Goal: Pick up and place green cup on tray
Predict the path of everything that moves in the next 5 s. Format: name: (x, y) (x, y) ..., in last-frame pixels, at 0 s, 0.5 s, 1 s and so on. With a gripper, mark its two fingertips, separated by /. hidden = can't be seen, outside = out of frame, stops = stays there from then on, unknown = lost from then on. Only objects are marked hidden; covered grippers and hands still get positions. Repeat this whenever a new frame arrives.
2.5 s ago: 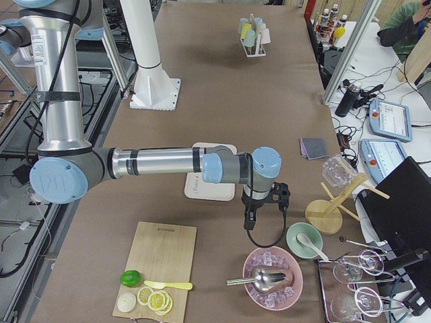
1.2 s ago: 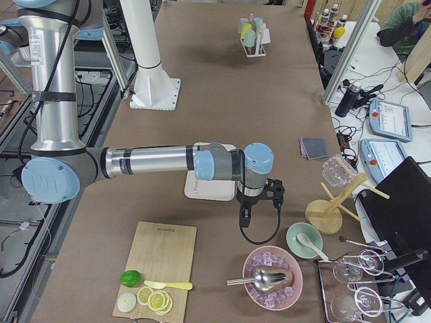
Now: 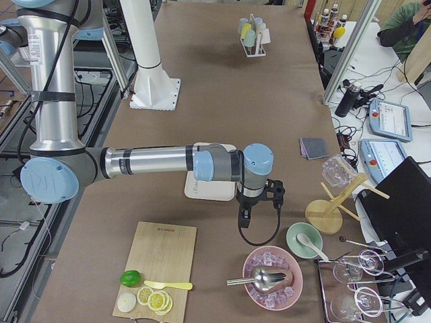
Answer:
robot's left gripper: outside/(237, 3) outside/(237, 6) (240, 0)/(236, 8) (242, 3)/(235, 12) (241, 8)/(231, 17) (246, 12)/(234, 19) (255, 23)/(242, 24) (257, 34)/(244, 32) (254, 39)/(241, 36) stops
robot's right gripper: (244, 202)/(242, 224) (244, 201)/(243, 224) (244, 195)/(239, 217) (237, 184)/(232, 204) (225, 184)/(221, 204) (218, 186)/(215, 205) (215, 186)/(212, 204) (214, 185)/(211, 204) (213, 186)/(211, 205) (211, 189)/(208, 208) (210, 191)/(208, 206)

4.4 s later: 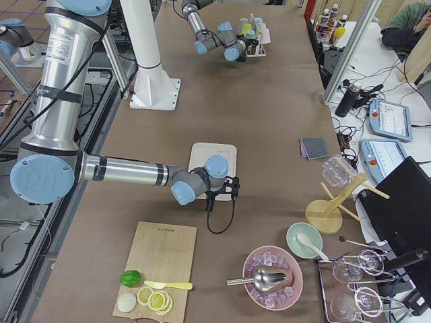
cream rectangular tray: (212, 171) (212, 171) (212, 171) (212, 171) (212, 171) (212, 171) (215, 166) (218, 162) (224, 152) (240, 129) (255, 106)
pale green cup: (249, 38) (249, 38) (249, 38) (249, 38) (249, 38) (249, 38) (250, 33) (250, 28) (251, 27) (252, 35) (252, 44)
robot's left gripper: (255, 40)/(243, 37) (255, 40)/(244, 36) (254, 40)/(243, 36) (254, 40)/(243, 36) (255, 39)/(244, 36) (255, 39)/(244, 35) (255, 37)/(246, 34) (256, 28)/(247, 25) (251, 20)/(242, 19) (246, 25)/(238, 32) (245, 42)/(242, 52)
robot's right gripper: (211, 189)/(209, 208) (210, 191)/(208, 206) (209, 193)/(208, 205) (209, 195)/(208, 203) (209, 196)/(208, 202) (209, 197)/(208, 202) (208, 199)/(208, 200) (213, 189)/(213, 190) (233, 169)/(233, 170) (263, 142)/(263, 143) (259, 124)/(259, 125)

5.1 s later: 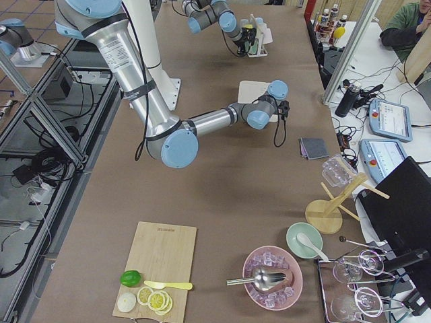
cream rectangular tray: (259, 101) (254, 93) (254, 94) stops
pale green cup: (253, 46) (263, 58) (267, 63) (271, 66) (271, 72) hidden hidden hidden (260, 87) stops
robot's left gripper: (246, 45)/(245, 55) (257, 61)/(258, 69) (265, 65)/(266, 71) (269, 71)/(270, 77) (269, 76)/(270, 82) (268, 83)/(271, 89) (264, 88)/(267, 93) (259, 89)/(262, 95) stops
robot's right gripper: (257, 120)/(257, 121) (253, 110)/(253, 110) (254, 112)/(254, 113) (254, 109)/(254, 114) (259, 109)/(260, 123) (268, 110)/(268, 126) (270, 123)/(270, 140) (264, 160)/(269, 180) (261, 188)/(265, 211) (256, 208)/(256, 232) (265, 207)/(262, 231)

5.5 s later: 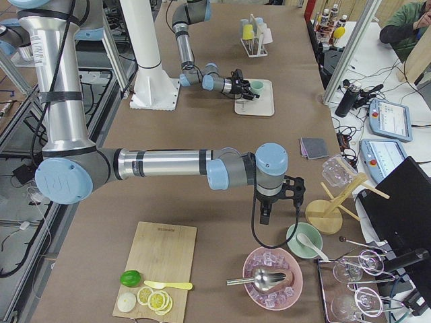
robot's left gripper: (255, 88)/(258, 97) (255, 84)/(257, 94) (256, 83)/(257, 92) (258, 82)/(259, 92) (263, 80)/(263, 89) (268, 76)/(267, 85) (283, 65)/(279, 75) (293, 44)/(291, 52) (288, 13)/(289, 21) outside/(275, 2) outside
robot's right gripper: (267, 196)/(265, 220) (266, 197)/(264, 220) (263, 200)/(260, 224) (260, 205)/(257, 229) stops

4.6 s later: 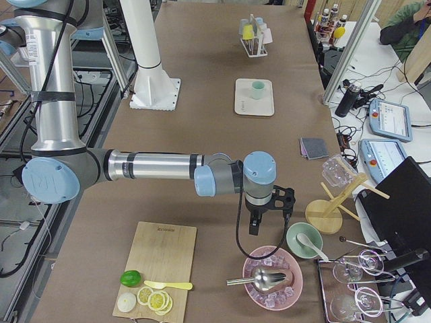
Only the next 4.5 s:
robot's left gripper: outside/(273, 2) outside outside stops

